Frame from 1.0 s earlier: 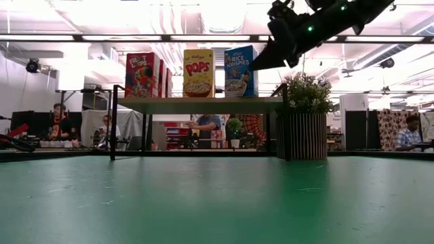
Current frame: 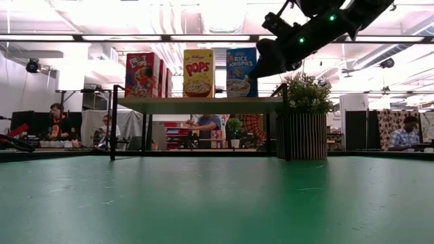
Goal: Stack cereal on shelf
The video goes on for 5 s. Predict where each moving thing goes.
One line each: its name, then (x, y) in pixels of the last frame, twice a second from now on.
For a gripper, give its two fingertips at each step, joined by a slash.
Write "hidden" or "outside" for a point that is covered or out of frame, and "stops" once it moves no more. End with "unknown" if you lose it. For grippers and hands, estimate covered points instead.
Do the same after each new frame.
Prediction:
robot's left gripper: outside outside outside outside outside outside outside outside outside outside (102, 5)/outside
robot's right gripper: (249, 77)/(249, 77) (250, 76)/(250, 76) (236, 33)/(236, 33) (223, 31)/(223, 31) (230, 46)/(230, 46) (232, 49)/(232, 49) (233, 49)/(233, 49) (236, 41)/(236, 41) (238, 22)/(238, 22) (251, 16)/(251, 16) (279, 28)/(279, 28)

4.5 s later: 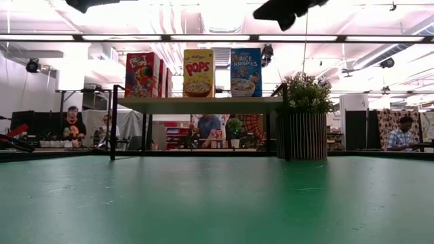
robot's left gripper: outside (102, 5)/outside (90, 11)/(88, 8) (92, 19)/(91, 17) stops
robot's right gripper: (251, 16)/(251, 16) (279, 28)/(279, 28) (298, 30)/(298, 30) (319, 30)/(319, 30) (340, 17)/(340, 17) (352, 18)/(352, 18) (347, 28)/(347, 28) stops

